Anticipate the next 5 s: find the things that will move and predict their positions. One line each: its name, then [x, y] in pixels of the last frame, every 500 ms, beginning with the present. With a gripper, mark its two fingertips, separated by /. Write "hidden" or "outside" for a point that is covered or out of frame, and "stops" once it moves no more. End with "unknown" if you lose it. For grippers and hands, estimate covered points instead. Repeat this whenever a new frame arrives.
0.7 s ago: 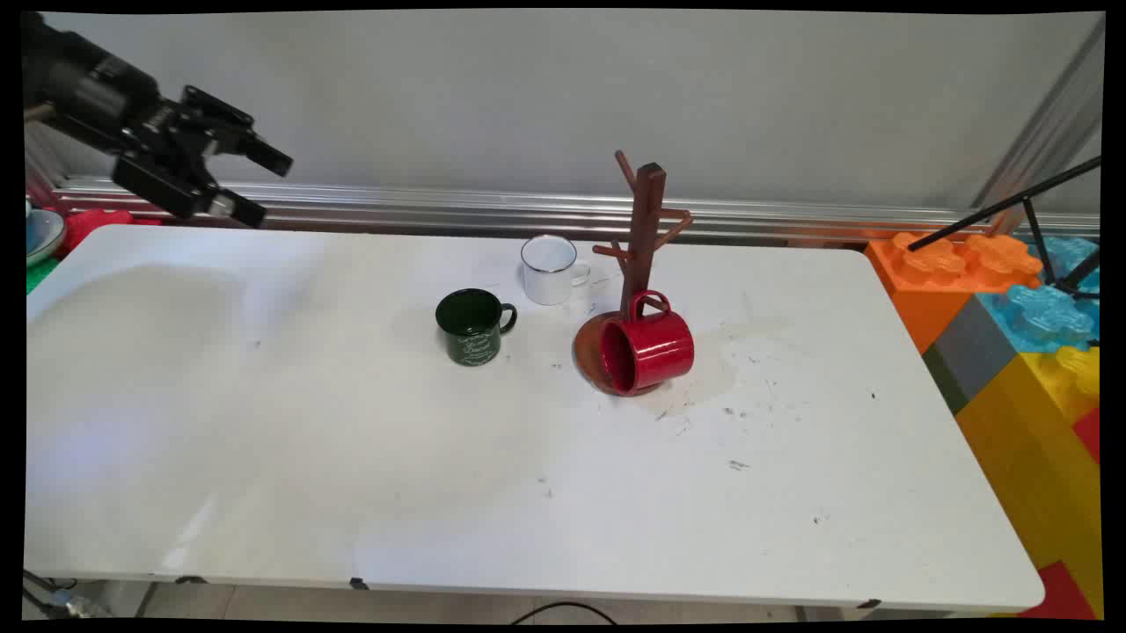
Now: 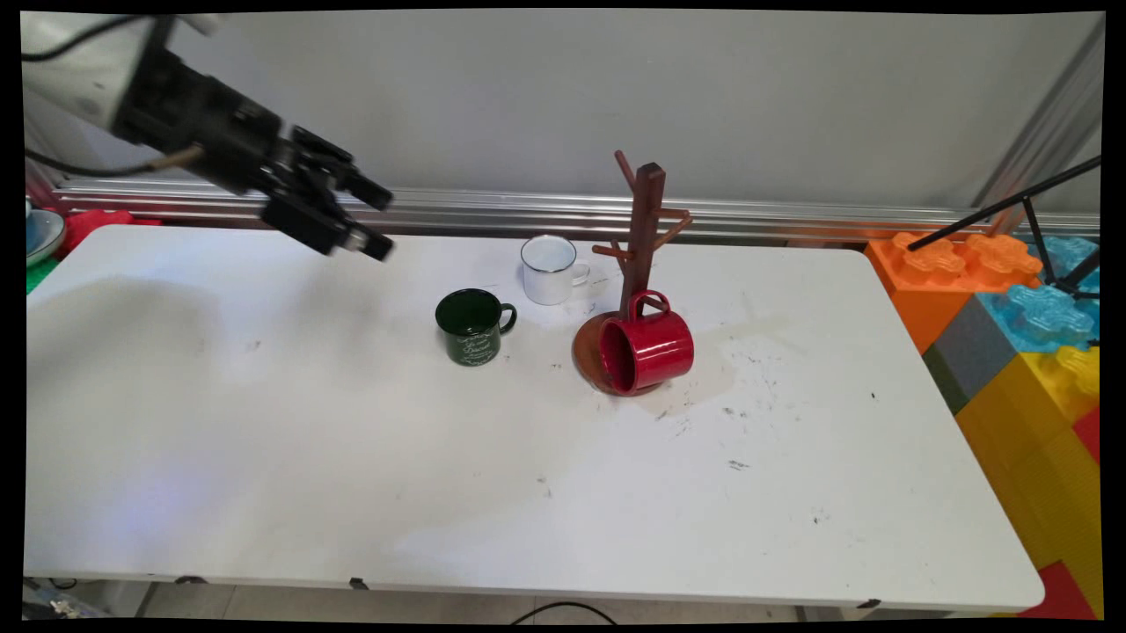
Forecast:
black robot gripper: [389, 251]/[389, 202] [469, 281]/[455, 234] [549, 311]/[521, 265] [575, 333]/[543, 289] [592, 353]/[559, 311] [610, 373]/[575, 333] [626, 381]/[590, 342] [642, 389]/[605, 350] [659, 389]/[624, 350] [672, 388]/[641, 351] [672, 377]/[657, 360]

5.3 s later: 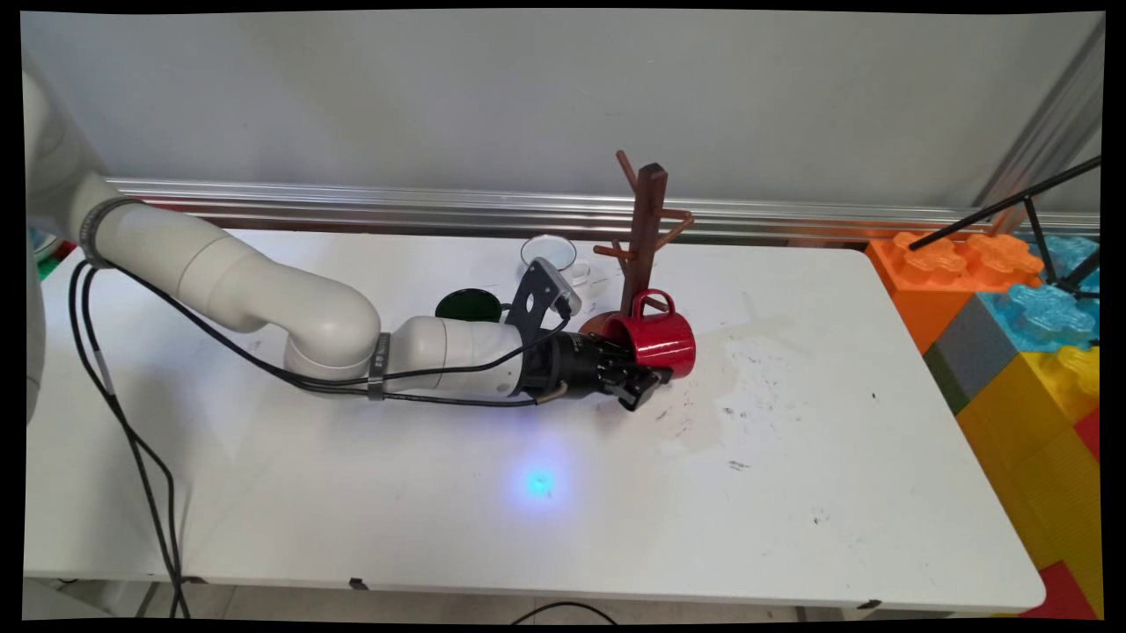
red mug: [653, 343] [661, 344] [664, 339] [655, 336] [634, 340] [598, 318] [549, 304] [499, 309] [458, 332] [461, 365] [465, 396]
black robot gripper: [672, 373]/[665, 364] [679, 374]/[672, 366] [681, 371]/[675, 362] [672, 368]/[665, 359] [647, 376]/[642, 366] [608, 359]/[603, 348] [552, 348]/[549, 337] [494, 353]/[494, 343] [444, 377]/[446, 367] [448, 408]/[450, 398] [453, 436]/[456, 427]

